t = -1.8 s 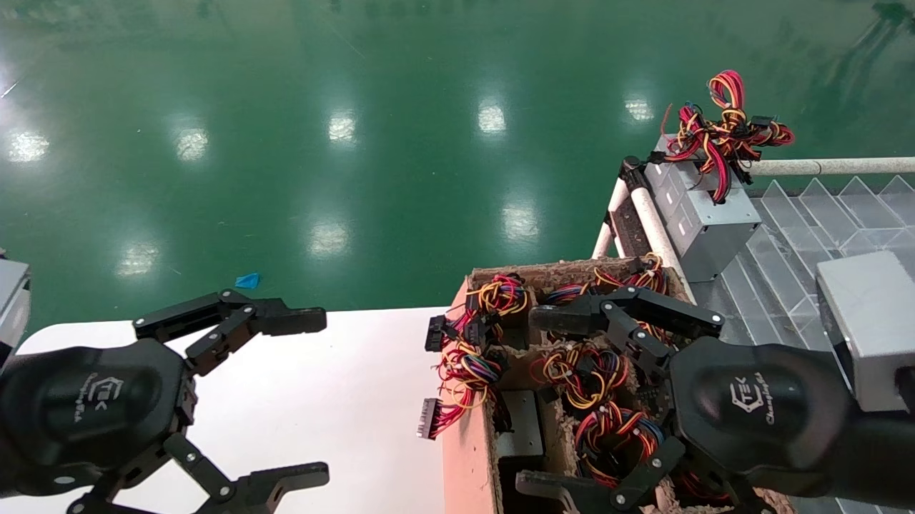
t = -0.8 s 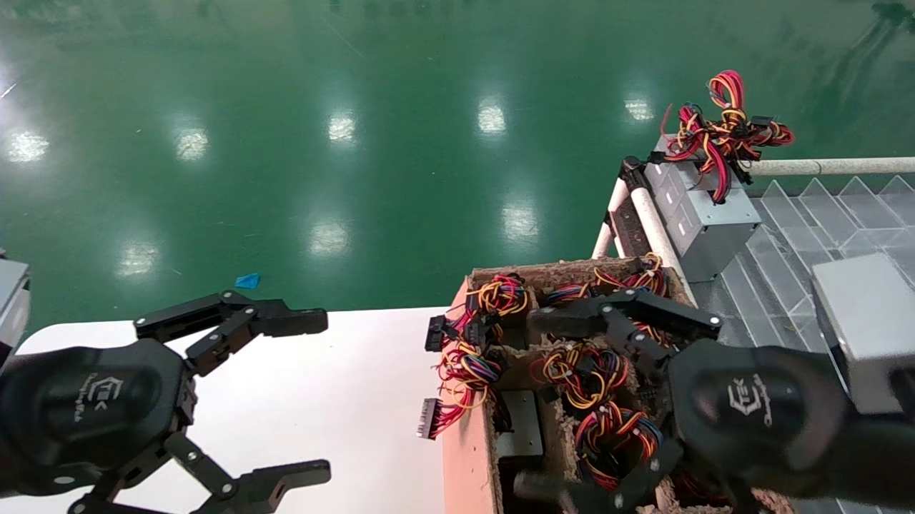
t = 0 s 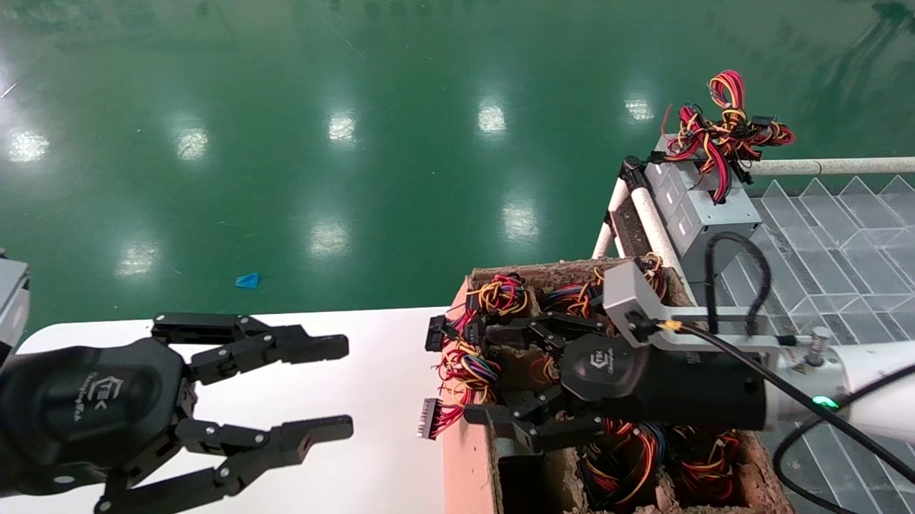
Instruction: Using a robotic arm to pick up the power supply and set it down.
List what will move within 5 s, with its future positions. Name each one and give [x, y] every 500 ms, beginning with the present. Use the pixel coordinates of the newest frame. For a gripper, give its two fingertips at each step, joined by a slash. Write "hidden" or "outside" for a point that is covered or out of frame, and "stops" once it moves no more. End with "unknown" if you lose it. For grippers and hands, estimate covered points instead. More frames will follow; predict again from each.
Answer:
grey power supply with cables: [500, 408] [500, 408] [500, 405] [516, 338] [563, 231] [744, 175] [830, 184] [803, 201] [785, 214] [787, 217] [768, 214]
robot's left gripper: [342, 439]/[342, 348] [351, 407]/[351, 373] [353, 393]/[353, 386] stops
robot's right gripper: [479, 428]/[493, 361] [473, 418]/[484, 369] [479, 400]/[484, 378] [495, 319]/[498, 309] [665, 34]/[665, 26] outside outside [914, 96]/outside [885, 100]/[892, 100] [869, 109]/[877, 108] [805, 107]/[812, 106]

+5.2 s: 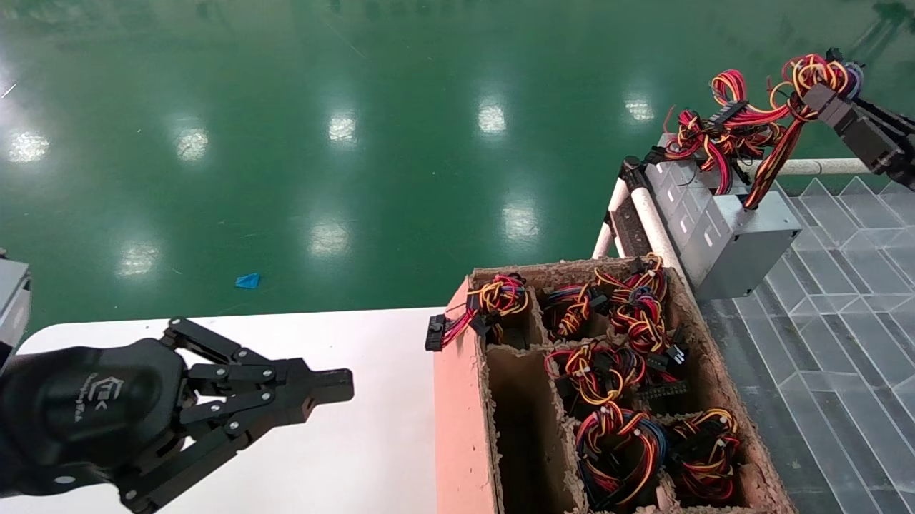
grey power supply with cables: [759, 211] [748, 232] [744, 238] [739, 241] stops
robot's left gripper: [353, 393]/[353, 386] [353, 393]/[353, 386] [353, 393]/[353, 386] [353, 393]/[353, 386] [353, 393]/[353, 386] [353, 393]/[353, 386] [352, 404]/[352, 376] [344, 434]/[345, 352] [328, 465]/[331, 331] [322, 474]/[326, 325] [322, 475]/[326, 325]
robot's right gripper: [801, 109]/[807, 109] [791, 137]/[797, 137] [781, 141]/[788, 140] [748, 148]/[768, 138] [703, 172]/[739, 144] [644, 206]/[682, 159] [592, 273]/[618, 205] [548, 395]/[561, 292] outside/[529, 379] [530, 512]/[531, 374] [531, 504]/[532, 369]

